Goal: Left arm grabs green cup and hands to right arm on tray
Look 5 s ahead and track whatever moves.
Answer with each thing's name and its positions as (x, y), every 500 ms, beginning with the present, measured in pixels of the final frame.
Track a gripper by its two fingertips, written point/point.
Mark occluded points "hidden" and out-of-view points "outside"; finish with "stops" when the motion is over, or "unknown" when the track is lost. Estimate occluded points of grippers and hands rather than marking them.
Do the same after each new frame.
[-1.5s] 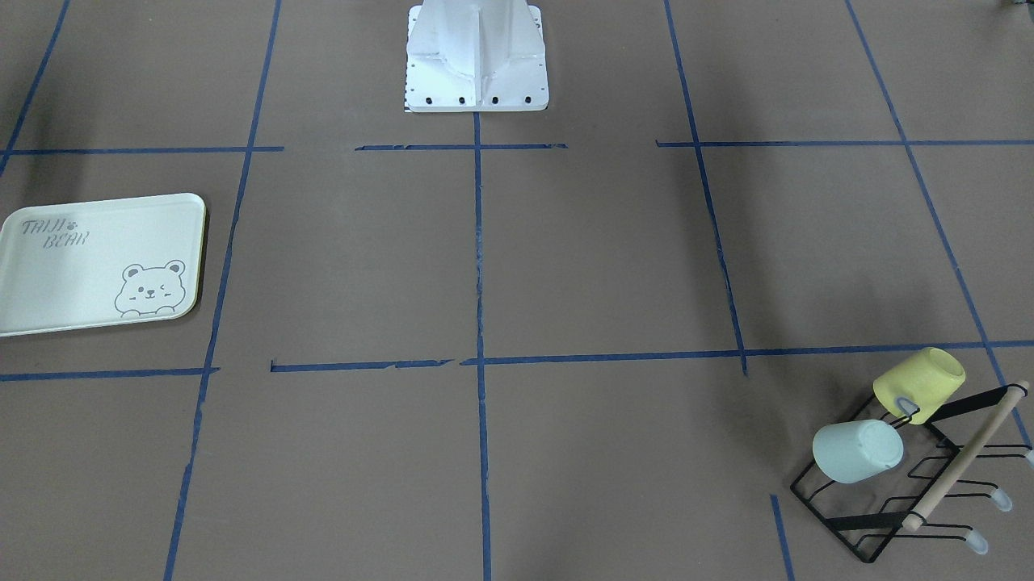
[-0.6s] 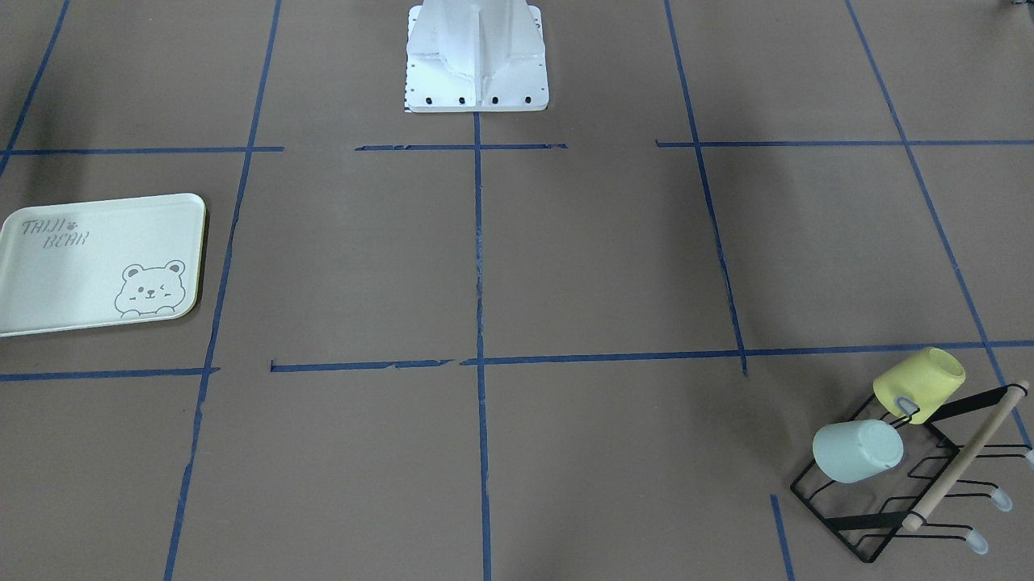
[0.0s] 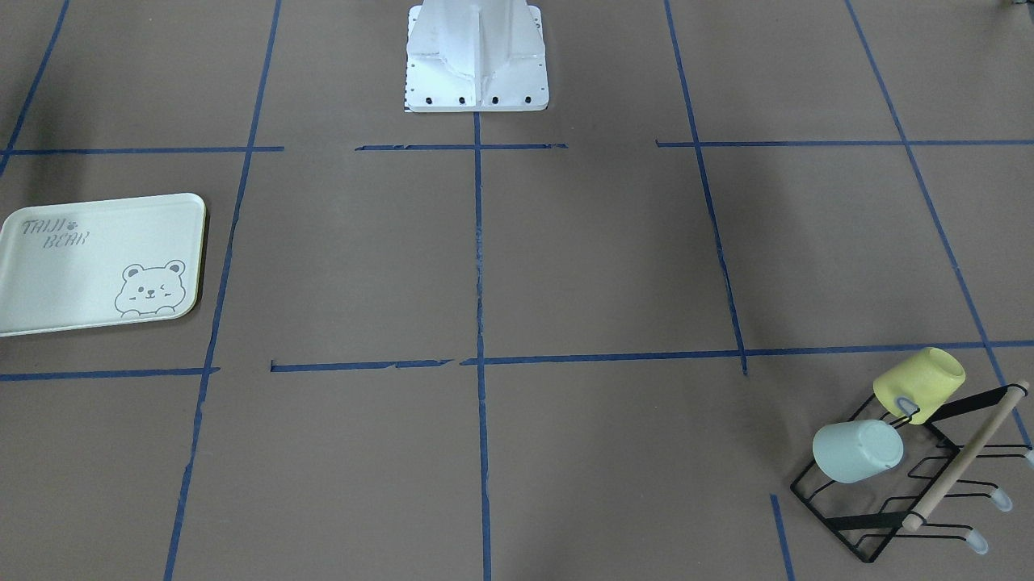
pale green cup: (858, 450) (858, 450) (858, 450) (858, 450) (858, 450) (858, 450) (865, 440) (885, 411) (905, 382) (829, 341) (736, 295)
robot's left gripper: outside (1022, 321)/(943, 294) (944, 389)/(863, 370) (932, 446)/(853, 428) (923, 452)/(845, 434) (906, 449)/(831, 430) (892, 446)/(832, 431) (916, 440)/(863, 426) (949, 380)/(889, 366) (867, 327)/(812, 318) (764, 282)/(726, 273)
robot's right gripper: outside outside outside outside outside outside outside outside outside outside (18, 249)/outside

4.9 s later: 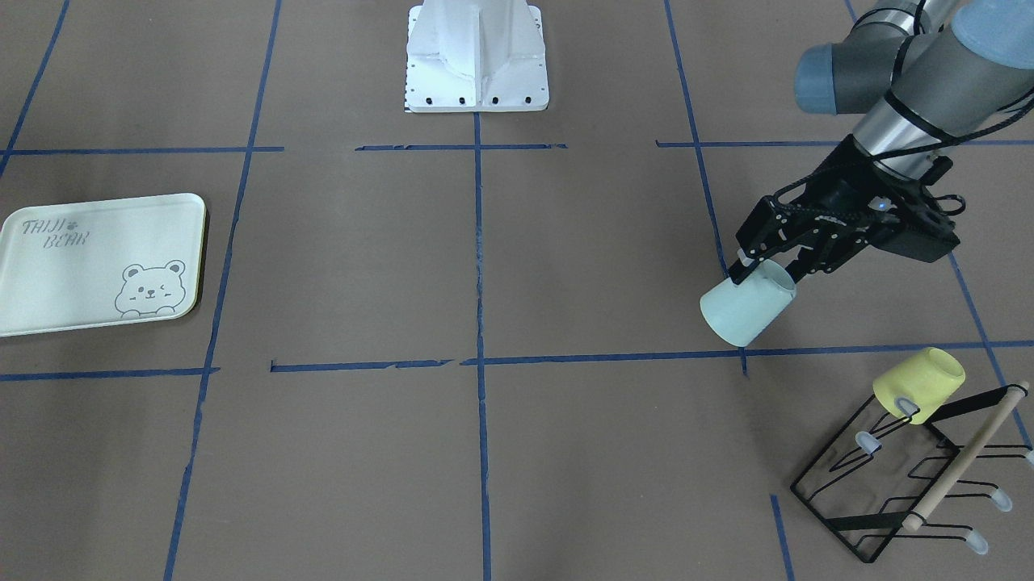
pale green cup: (748, 303) (670, 249) (591, 195) (533, 145) (499, 100) (464, 55) (461, 51) (460, 49) stops
robot's left gripper: (775, 289)/(735, 280) (705, 238)/(679, 225) (614, 188)/(596, 169) (529, 129)/(513, 101) (496, 80)/(485, 43) (480, 60)/(470, 21) (479, 59)/(468, 21) (477, 56)/(467, 19) stops
robot's right gripper: outside (175, 213)/(127, 241) (295, 132)/(268, 174) (386, 61)/(373, 114) (409, 25)/(403, 82) (420, 16)/(414, 72) (428, 1)/(423, 57) outside/(431, 53) outside/(437, 49) (448, 9)/(445, 35) (448, 9)/(446, 28)

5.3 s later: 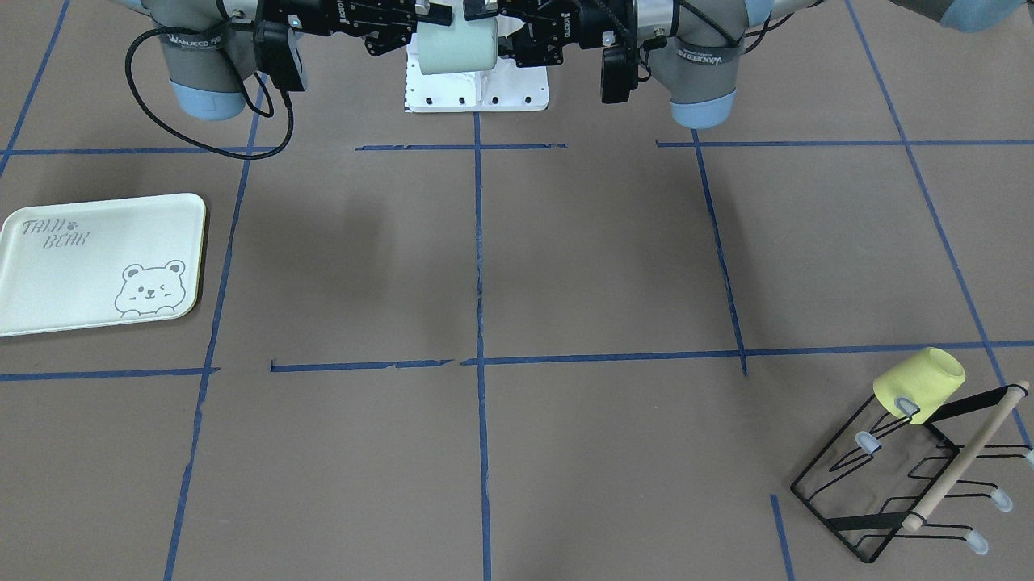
pale green cup: (456, 40) (456, 40) (455, 42) (428, 116) (378, 191) (269, 219) (150, 233) (89, 240) (39, 247) (64, 249) (80, 249)
robot's left gripper: (473, 48)/(463, 11) (486, 70)/(473, 22) (515, 144)/(499, 107) (572, 243)/(536, 232) (664, 272)/(614, 275) (767, 236)/(703, 240) (936, 209)/(865, 203) outside/(1010, 165) outside/(1032, 142) stops
robot's right gripper: (452, 19)/(452, 22) (452, 16)/(452, 19) (451, 20)/(451, 23) (448, 112)/(447, 114) (409, 194)/(407, 194) (297, 206)/(294, 206) (174, 222)/(171, 223) (72, 219)/(68, 220) (58, 243)/(55, 243) (91, 254)/(88, 254) (108, 246)/(92, 247)

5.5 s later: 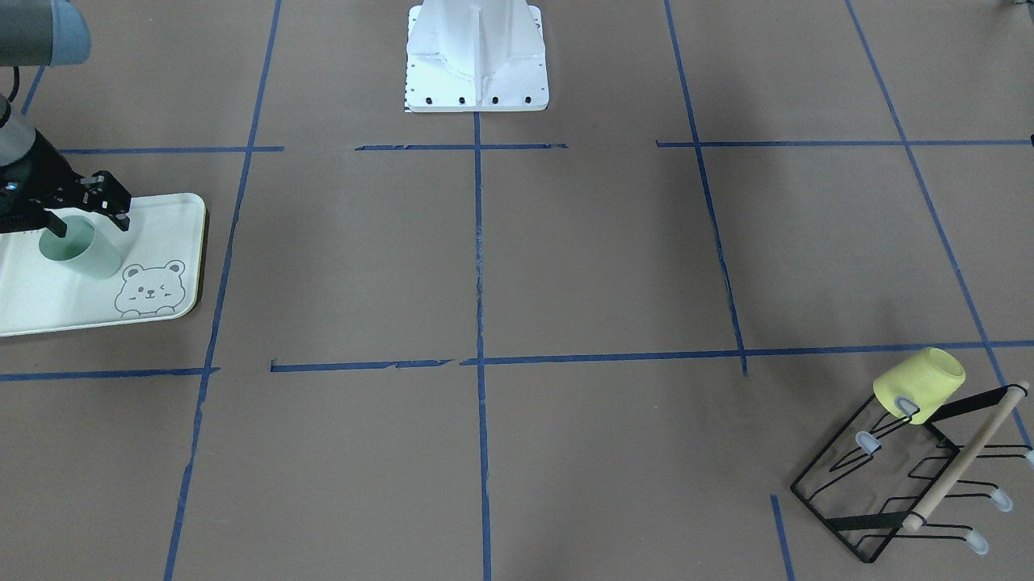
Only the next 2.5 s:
robot's right gripper: (120, 229)/(66, 235) (7, 191)/outside outside stops

